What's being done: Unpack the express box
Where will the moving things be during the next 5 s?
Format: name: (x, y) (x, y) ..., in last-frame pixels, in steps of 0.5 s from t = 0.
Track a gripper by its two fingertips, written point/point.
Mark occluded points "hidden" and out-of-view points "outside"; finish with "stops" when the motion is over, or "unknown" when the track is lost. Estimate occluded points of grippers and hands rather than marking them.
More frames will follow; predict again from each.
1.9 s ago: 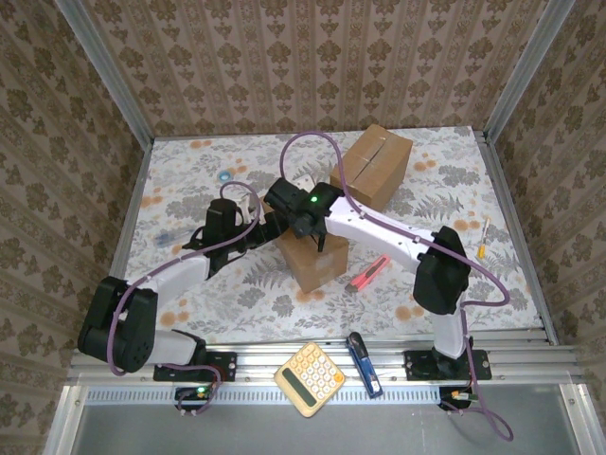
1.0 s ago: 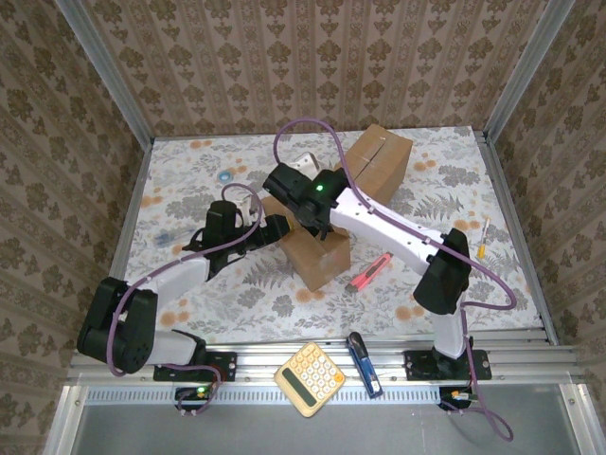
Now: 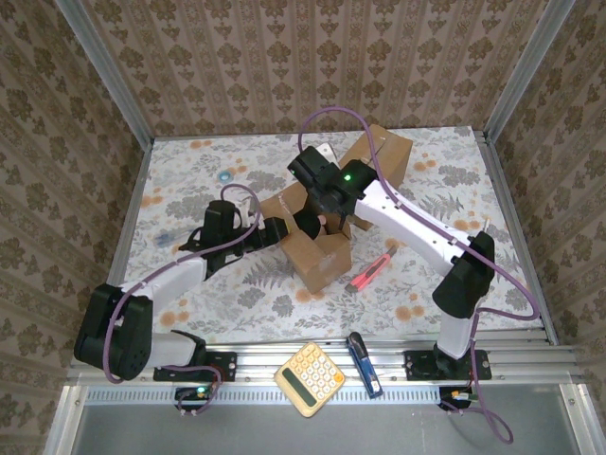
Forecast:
cardboard box with opening flaps: (308, 240) (309, 241) (309, 241) (310, 241) (289, 250) (294, 249) (289, 249) (287, 248) (287, 248) (284, 248) (281, 246)
plush doll with orange shorts: (314, 237) (314, 238) (314, 238) (314, 238) (292, 252) (296, 254) (291, 254) (288, 254) hidden hidden hidden
robot's left gripper: (269, 237)/(287, 230) (267, 224)/(289, 217) (265, 220)/(288, 213) (258, 216)/(285, 213) (258, 224)/(290, 230) (253, 234)/(285, 238) (258, 240)/(290, 243) (253, 217)/(289, 228) (256, 221)/(287, 236) (251, 228)/(276, 240) (262, 230)/(269, 233)
robot's right gripper: (328, 190)/(358, 174) (316, 201)/(344, 185) (317, 203)/(339, 190) (328, 200)/(328, 200) (322, 224)/(322, 224) (317, 228)/(317, 228) stops

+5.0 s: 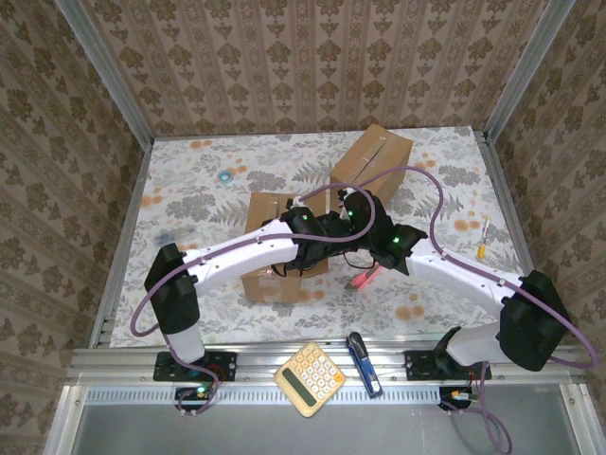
cardboard box with opening flaps: (281, 246) (285, 248) (289, 249) (291, 250) (297, 248) (300, 249) (301, 250) (303, 250) (306, 248) (306, 241) (297, 236)
plush doll with orange shorts: hidden hidden (291, 257) (292, 257) (297, 256) (299, 257) (300, 257) (302, 257) (304, 255) (304, 250) (294, 248)
robot's left gripper: (262, 230)/(269, 233) (264, 231)/(264, 231) (243, 228)/(244, 228) (245, 229)/(254, 231) (251, 193)/(288, 212) (292, 194)/(308, 221) (301, 205)/(308, 233) (300, 203)/(303, 221) (299, 202)/(299, 202) (292, 186)/(292, 187) (274, 189)/(274, 189)
robot's right gripper: (313, 226)/(313, 226) (316, 227)/(317, 227) (322, 230)/(322, 230) (324, 231)/(324, 231) (327, 229)/(328, 229) (331, 229)/(331, 229) (333, 230)/(333, 230) (334, 230)/(335, 230) (335, 230)/(335, 230) (335, 215)/(340, 216) (334, 218)/(347, 213)

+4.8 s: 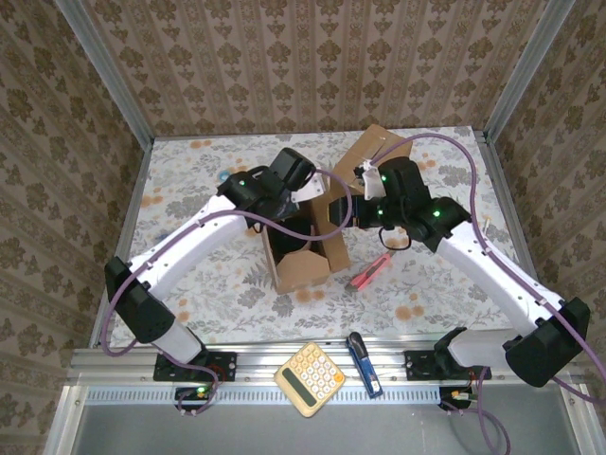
cardboard box with opening flaps: (300, 238) (292, 234) (286, 231) (283, 230) (284, 230) (286, 228) (287, 226) (286, 226) (287, 228) (292, 232) (296, 234)
plush doll with orange shorts: (297, 248) (288, 247) (283, 246) (281, 246) (282, 244) (282, 244) hidden hidden hidden (284, 239) (285, 236)
robot's left gripper: (281, 189)/(281, 189) (267, 186)/(267, 186) (262, 187)/(262, 187) (261, 186)/(261, 187) (260, 187)/(260, 187) (260, 185)/(260, 186) (259, 183)/(259, 183) (258, 184)/(258, 184) (258, 184)/(258, 184) (255, 190)/(255, 191) (251, 194)/(252, 194)
robot's right gripper: (329, 211)/(346, 210) (338, 224)/(338, 224) (307, 230)/(307, 230) (285, 231)/(285, 231) (278, 226)/(278, 226) (277, 223)/(277, 223) (268, 240)/(287, 223) (266, 241)/(287, 227) (279, 235)/(279, 234) (285, 237)/(286, 237) (286, 228)/(287, 228)

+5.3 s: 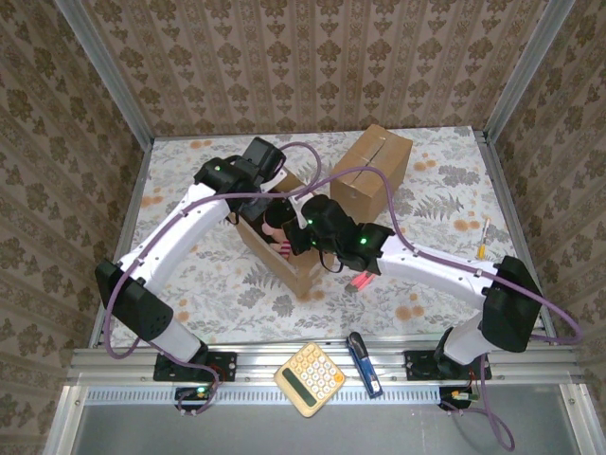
cardboard box with opening flaps: (287, 234) (282, 238) (276, 239) (263, 227) (255, 214) (265, 197) (269, 184) (268, 169) (273, 162) (277, 150) (274, 145)
plush doll with orange shorts: (283, 232) (290, 227) (304, 215) (350, 199) (396, 192) (434, 220) (438, 233) (434, 233) stops
robot's left gripper: (247, 195)/(247, 195) (243, 199)/(243, 199) (240, 199)/(240, 200) (224, 199)/(224, 199) (208, 194)/(208, 194) (215, 191)/(215, 191) (216, 186)/(217, 186) (215, 177)/(215, 177) (223, 173)/(223, 173) (230, 161)/(230, 161) (227, 160)/(239, 150)
robot's right gripper: (288, 223)/(288, 223) (295, 217)/(295, 217) (311, 201)/(311, 201) (328, 191)/(328, 191) (416, 175)/(417, 175) (447, 209)/(448, 210) (450, 223)/(451, 223) (435, 220)/(435, 220) (420, 216)/(443, 217) (415, 215)/(448, 219) (418, 211)/(453, 216)

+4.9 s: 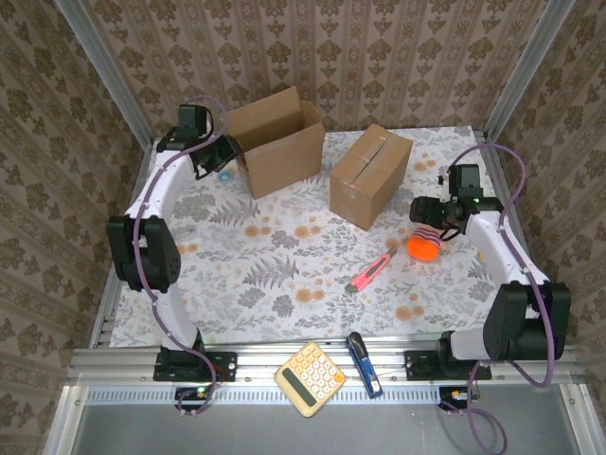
taped cardboard box: (370, 176) (370, 176) (370, 176) (369, 177) (357, 186) (333, 206) (317, 216) (316, 217) (315, 218) (316, 223) (309, 227)
robot's left gripper: (229, 159)/(238, 152) (225, 154)/(249, 136) (250, 133)/(280, 131) (291, 160)/(319, 163) (290, 178)/(319, 182) (277, 196)/(306, 200) (273, 213)/(302, 216) (271, 224)/(299, 227) (275, 223)/(302, 226) (291, 239)/(317, 247) (303, 257)/(329, 266)
robot's right gripper: (418, 212)/(452, 217) (415, 209)/(449, 214) (404, 153)/(434, 158) (390, 125)/(415, 131) (371, 149)/(392, 156) (350, 171)/(371, 177) (327, 181)/(350, 187) (339, 174)/(365, 182) (328, 190)/(355, 198) (312, 183)/(337, 187) (294, 198)/(316, 196)

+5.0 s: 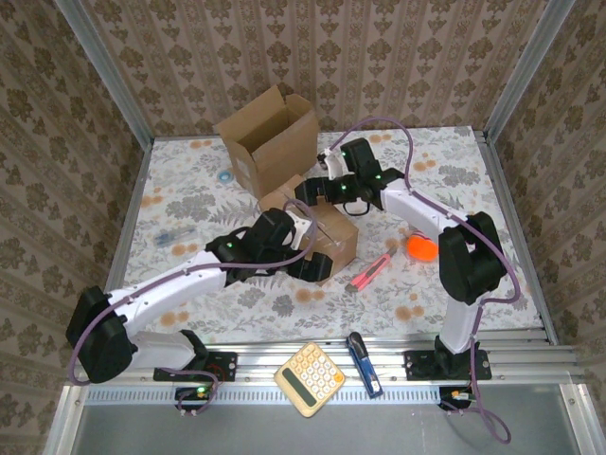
pink utility knife: (371, 270) (371, 270) (371, 270) (371, 270) (371, 270) (371, 270) (370, 270) (369, 269) (371, 264) (383, 255) (387, 253)
robot's left gripper: (303, 257)/(329, 266) (270, 247)/(302, 254) (263, 242)/(293, 247) (249, 227)/(280, 231) (244, 238)/(255, 238) (270, 269)/(277, 270) (277, 266)/(284, 267) (279, 267)/(285, 268) (282, 273)/(289, 274) (292, 273)/(298, 273) (304, 270)/(311, 271)
robot's right gripper: (294, 198)/(316, 196) (298, 209)/(323, 209) (299, 204)/(326, 207) (341, 194)/(374, 201) (360, 258)/(390, 268) (353, 271)/(383, 280) (352, 276)/(376, 283) (357, 277)/(370, 281) (364, 270)/(372, 273) (380, 257)/(387, 259) (380, 254)/(388, 255)

